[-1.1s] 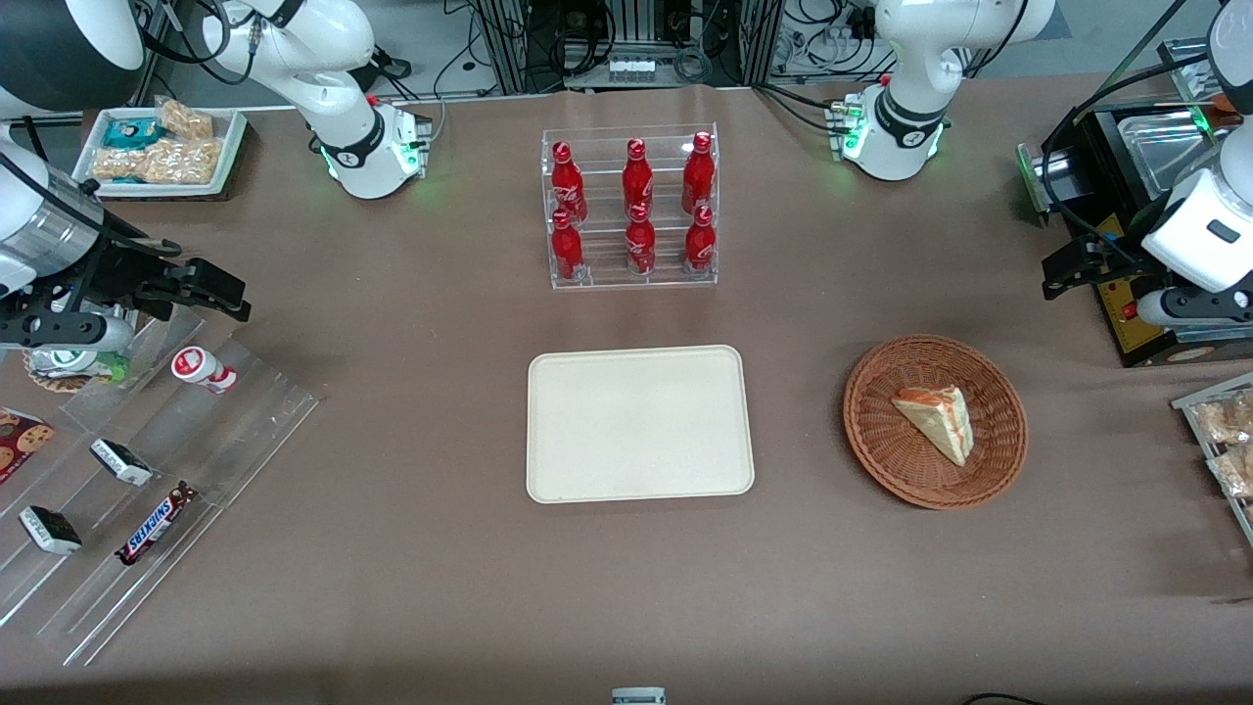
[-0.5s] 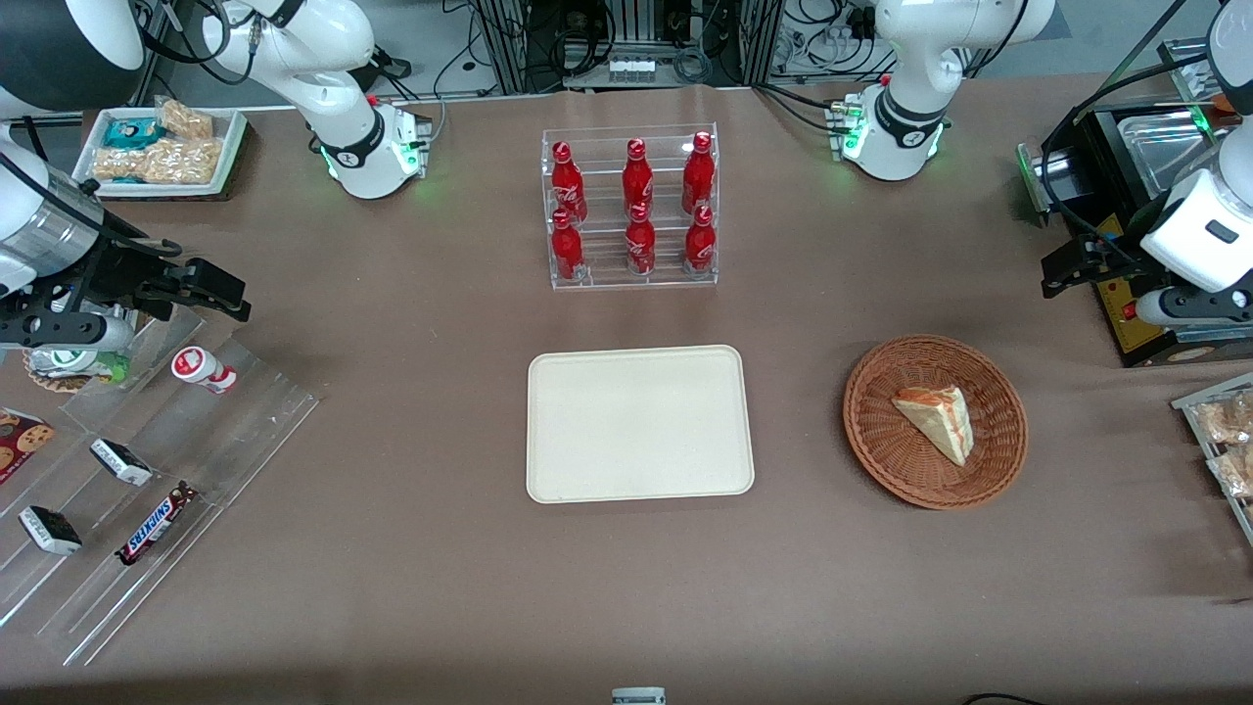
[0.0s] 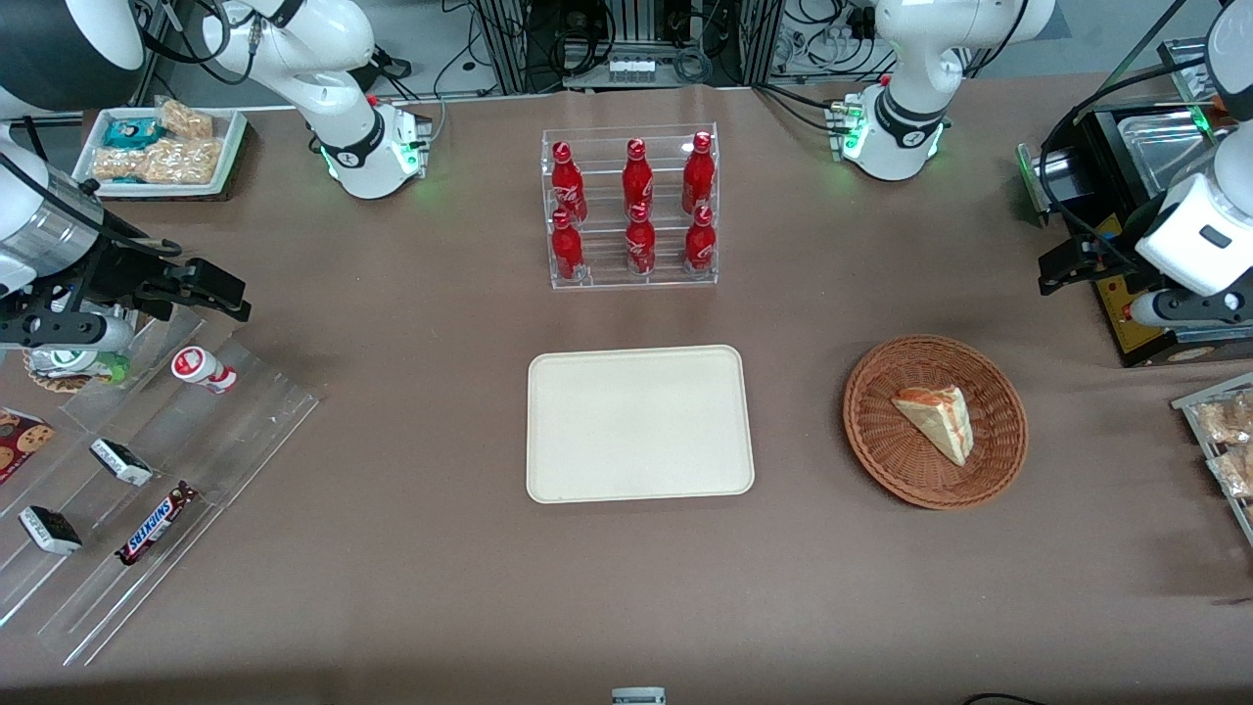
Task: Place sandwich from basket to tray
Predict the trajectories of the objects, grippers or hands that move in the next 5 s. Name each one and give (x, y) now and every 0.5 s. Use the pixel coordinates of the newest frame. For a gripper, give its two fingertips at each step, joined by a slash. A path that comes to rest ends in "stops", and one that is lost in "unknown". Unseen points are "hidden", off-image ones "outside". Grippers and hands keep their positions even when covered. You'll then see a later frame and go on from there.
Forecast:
triangular sandwich: (938, 421) (938, 421) (938, 421) (938, 421) (938, 421) (925, 422) (889, 423) (758, 432) (703, 428) (651, 422) (636, 421)
gripper: (1045, 288)/(1124, 286) (1003, 342)/(1072, 336) (961, 381)/(1019, 368) (954, 404)/(995, 373) (941, 426)/(970, 387) (934, 414)/(945, 400) (896, 412)/(902, 406) (755, 411)/(763, 409) (660, 401)/(668, 400) (637, 401)/(645, 400) (618, 403)/(657, 400)

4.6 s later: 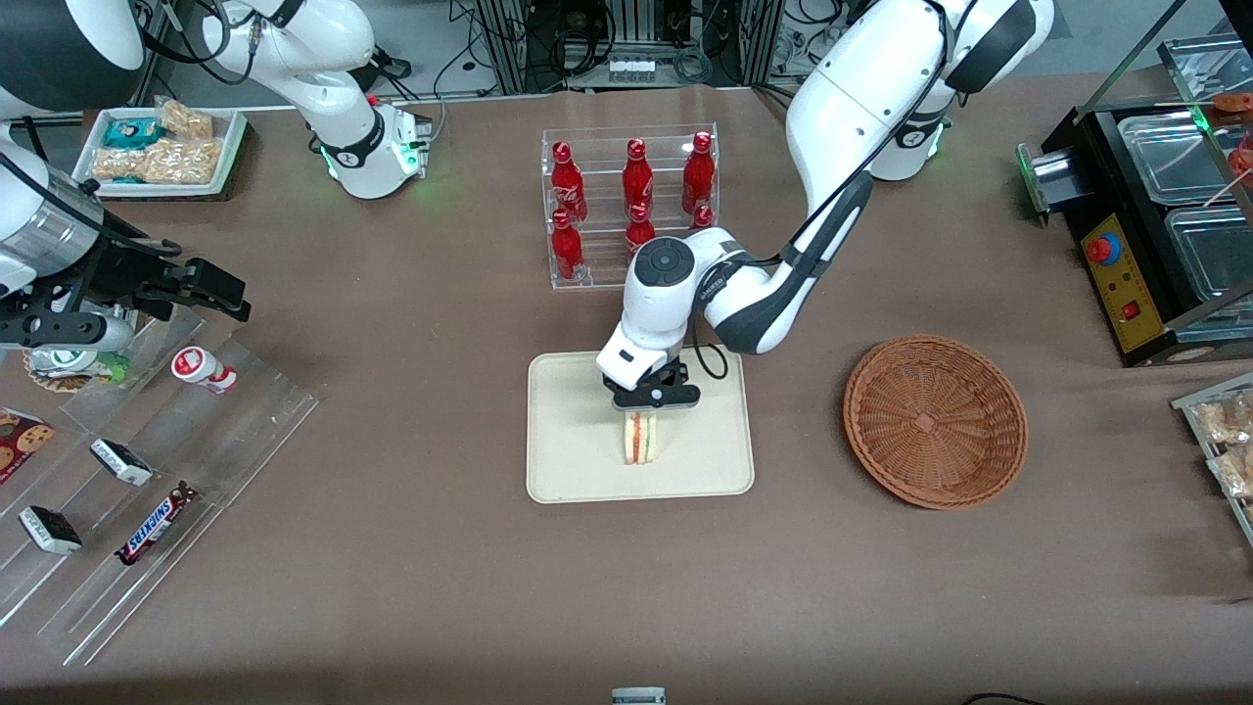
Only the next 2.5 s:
gripper: (634, 402)/(646, 401) (624, 407)/(675, 400) (680, 396)/(742, 381) (809, 391)/(874, 374) (892, 349)/(961, 337) (991, 303)/(1065, 304)

